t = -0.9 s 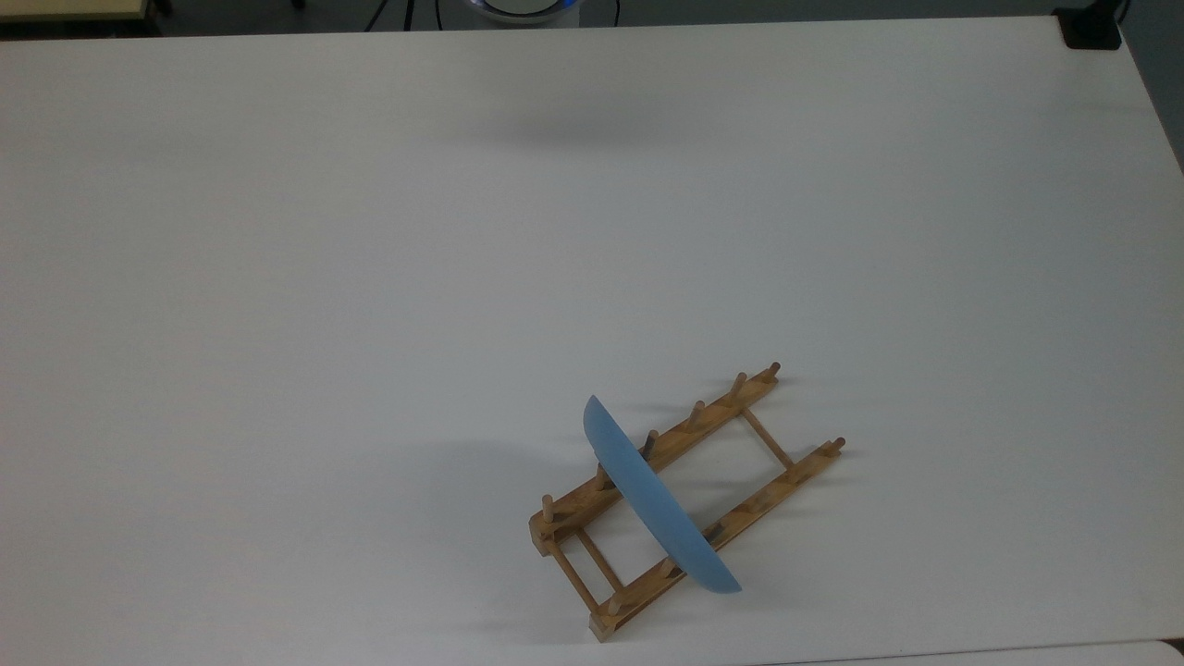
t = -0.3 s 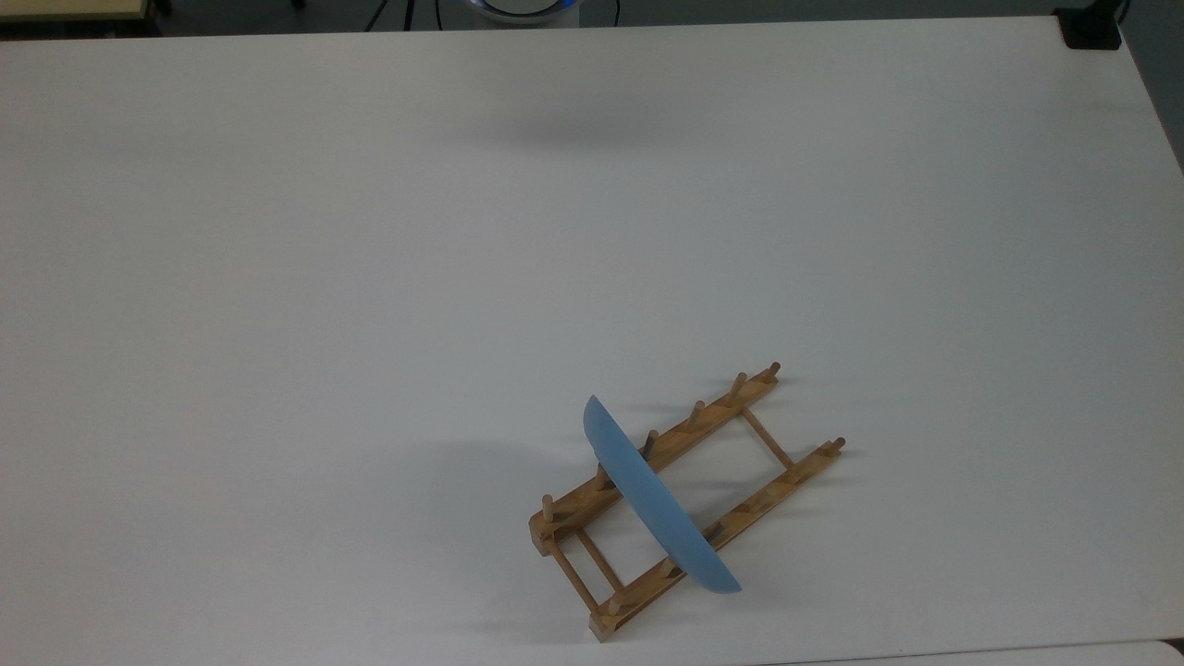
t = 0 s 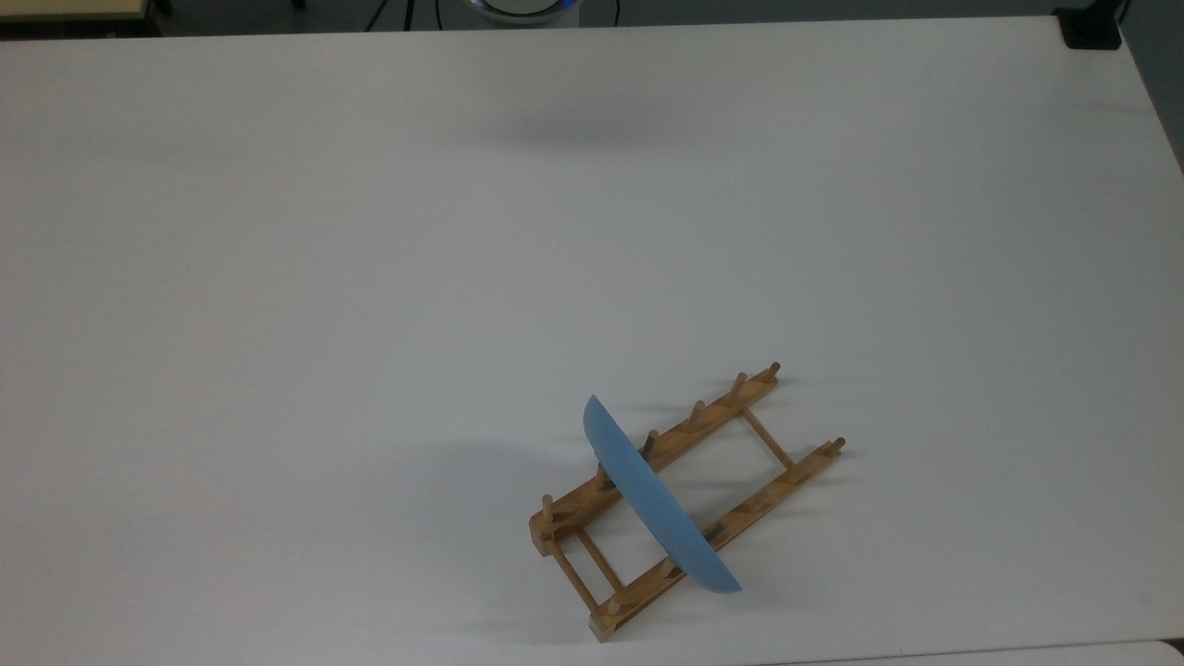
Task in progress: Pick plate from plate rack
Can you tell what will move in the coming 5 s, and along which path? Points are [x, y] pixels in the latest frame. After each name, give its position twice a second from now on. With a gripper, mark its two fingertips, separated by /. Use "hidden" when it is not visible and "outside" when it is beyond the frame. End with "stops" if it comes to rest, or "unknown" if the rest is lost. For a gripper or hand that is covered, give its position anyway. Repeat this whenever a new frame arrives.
blue plate: [660, 496] [660, 496] [660, 496] [660, 496] [660, 496] [660, 496] [660, 496] [659, 496] [674, 491] [673, 460] [576, 282]
gripper: outside outside [351, 9]/outside [359, 132]/[484, 130] [464, 300]/[582, 310] [490, 383]/[603, 399] [534, 403]/[639, 415] [557, 422]/[613, 428] [582, 431]/[591, 432] [574, 399]/[583, 401] [478, 241]/[487, 242]

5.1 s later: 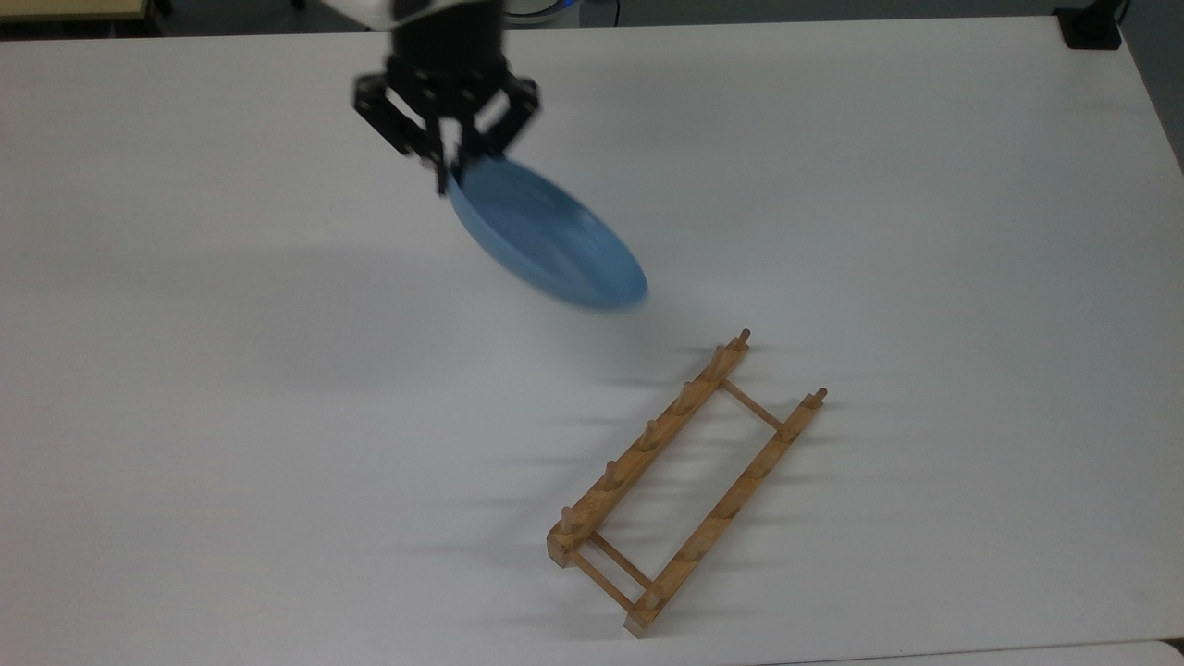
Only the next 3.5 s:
blue plate: [548, 231] [505, 161] [501, 199] [494, 215] [490, 224] stops
gripper: [446, 196]/[455, 196] [407, 156]/[415, 154] [415, 204]/[422, 202] [406, 225]/[414, 222] [365, 230]/[426, 217] [345, 122]/[434, 122] [404, 24]/[497, 37] outside/[491, 7]

